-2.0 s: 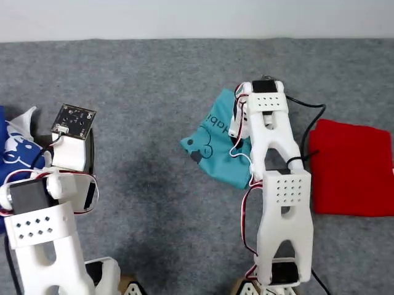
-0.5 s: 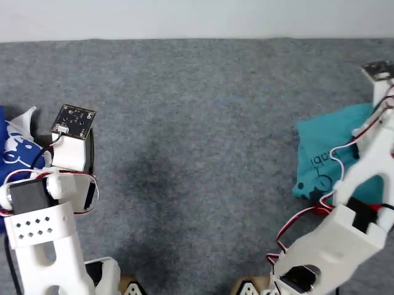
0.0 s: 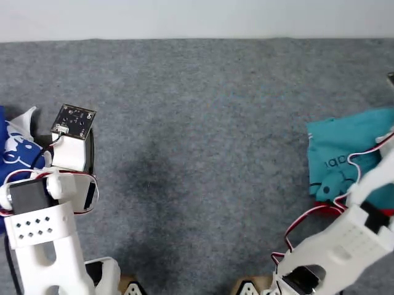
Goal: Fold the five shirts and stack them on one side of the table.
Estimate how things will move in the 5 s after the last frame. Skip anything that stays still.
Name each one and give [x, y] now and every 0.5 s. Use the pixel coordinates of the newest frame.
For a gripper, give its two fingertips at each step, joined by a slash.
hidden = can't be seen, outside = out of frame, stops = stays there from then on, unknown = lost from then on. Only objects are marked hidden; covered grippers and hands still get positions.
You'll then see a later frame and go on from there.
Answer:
teal shirt: [355, 159] [352, 165] [351, 167] [349, 170] stops
left gripper: [80, 178]/[86, 178] [80, 178]/[86, 178] [80, 178]/[86, 178] [80, 178]/[86, 178] [80, 178]/[86, 178] [80, 178]/[86, 178] [73, 177]/[80, 178] [38, 176]/[51, 174] [3, 175]/[22, 171] [0, 160]/[4, 152] [0, 147]/[2, 141]
right gripper: [390, 128]/[393, 130] [387, 146]/[393, 149] [346, 170]/[357, 173] [319, 178]/[331, 179] [322, 133]/[332, 132] [319, 131]/[329, 131] [341, 145]/[351, 145] [321, 165]/[331, 164] [300, 184]/[311, 184] [296, 193]/[308, 192] [296, 193]/[308, 192]

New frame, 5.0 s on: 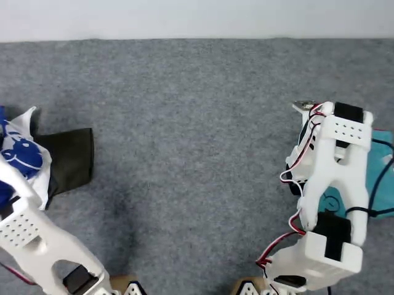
blue shirt: [11, 163] [15, 160] [54, 144] [141, 134] [165, 133] [176, 141] [188, 155] stops
left gripper: [0, 147]/[2, 141] [11, 128]/[15, 125] [89, 84]/[96, 85] [202, 84]/[208, 88] [226, 81]/[233, 83] [199, 69]/[214, 76] [131, 98]/[159, 107] [89, 148]/[119, 148] [82, 156]/[110, 157] [82, 165]/[108, 167] [87, 174]/[109, 179]
right gripper: [296, 193]/[308, 192] [301, 182]/[313, 181] [300, 189]/[312, 188] [300, 191]/[312, 190] [300, 191]/[312, 189] [299, 189]/[312, 187] [291, 196]/[306, 191] [278, 208]/[295, 200] [273, 205]/[290, 196] [274, 198]/[289, 190] [279, 188]/[290, 182]

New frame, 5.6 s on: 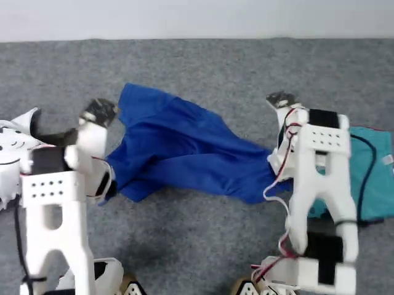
blue shirt: [187, 152] [185, 151] [184, 149] [183, 148] [183, 148] [183, 147] [176, 145] [170, 142] [167, 157] [165, 163] [164, 163]
left gripper: [92, 185]/[110, 193] [100, 174]/[117, 183] [108, 162]/[125, 173] [116, 151]/[132, 163] [137, 178]/[150, 193] [142, 181]/[147, 186] [114, 182]/[119, 186] [87, 184]/[92, 187] [104, 218]/[109, 223] [105, 215]/[120, 227] [102, 201]/[119, 214]
right gripper: [285, 176]/[291, 173] [286, 175]/[291, 172] [287, 174]/[292, 171] [288, 173]/[293, 170] [288, 173]/[293, 170] [288, 173]/[293, 170] [288, 165]/[293, 162] [288, 158]/[293, 155] [275, 156]/[281, 153] [272, 156]/[278, 152] [279, 151]/[285, 147]

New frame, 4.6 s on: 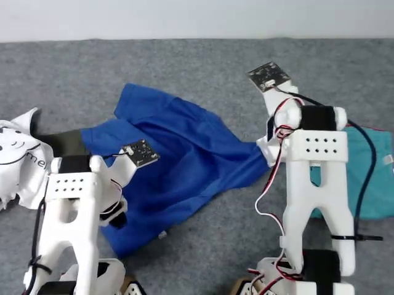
blue shirt: [164, 164] [164, 162] [164, 162] [164, 162] [164, 162] [163, 162] [164, 155] [166, 145] [168, 134] [177, 109] [188, 101]
left gripper: [103, 212]/[121, 226] [102, 198]/[119, 211] [103, 183]/[121, 198] [113, 206]/[130, 220] [124, 217]/[138, 232] [135, 228]/[145, 243] [132, 217]/[140, 230] [121, 191]/[128, 200] [109, 166]/[115, 171] [79, 108]/[84, 111] [42, 67]/[49, 70]
right gripper: [272, 156]/[278, 152] [281, 149]/[286, 146] [278, 150]/[284, 147] [278, 148]/[284, 145] [278, 146]/[283, 143] [277, 145]/[282, 141] [279, 138]/[284, 135] [283, 127]/[288, 124] [287, 117]/[292, 114] [307, 65]/[314, 62] [344, 14]/[353, 13]

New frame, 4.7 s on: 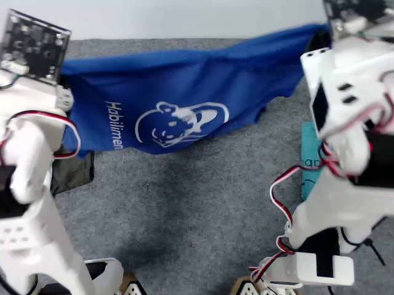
blue shirt: [182, 95] [192, 104] [214, 120] [203, 129] [193, 138] [185, 141] [187, 118] [189, 126] [190, 143] [190, 149] [190, 151]
left gripper: [62, 76]/[67, 79] [30, 61]/[36, 64] [6, 85]/[11, 93] [36, 83]/[41, 90] [67, 81]/[72, 87] [92, 76]/[96, 80] [93, 55]/[99, 59] [94, 76]/[100, 80] [97, 116]/[102, 121] [97, 134]/[104, 140] [95, 141]/[103, 149]
right gripper: [320, 33]/[328, 31] [360, 2]/[370, 1] [389, 36]/[393, 36] [344, 37]/[349, 36] [298, 39]/[304, 36] [263, 36]/[269, 32] [270, 17]/[276, 14] [272, 45]/[277, 42] [269, 105]/[275, 101] [266, 137]/[273, 133] [263, 152]/[272, 146]

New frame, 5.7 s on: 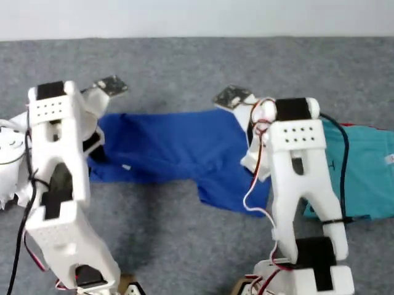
left gripper: [91, 150]/[102, 161] [81, 127]/[94, 139] [91, 131]/[102, 137] [86, 121]/[99, 124] [98, 115]/[114, 119] [158, 136]/[172, 146] [218, 171]/[226, 188] [236, 198]/[239, 214] [238, 199]/[240, 211] [243, 203]/[245, 211] [246, 206]/[248, 211]
right gripper: [259, 173]/[271, 165] [248, 142]/[261, 134] [246, 125]/[257, 120] [245, 118]/[256, 112] [246, 118]/[259, 111] [295, 123]/[310, 119] [350, 143]/[365, 142] [352, 169]/[367, 168] [350, 176]/[365, 174] stops

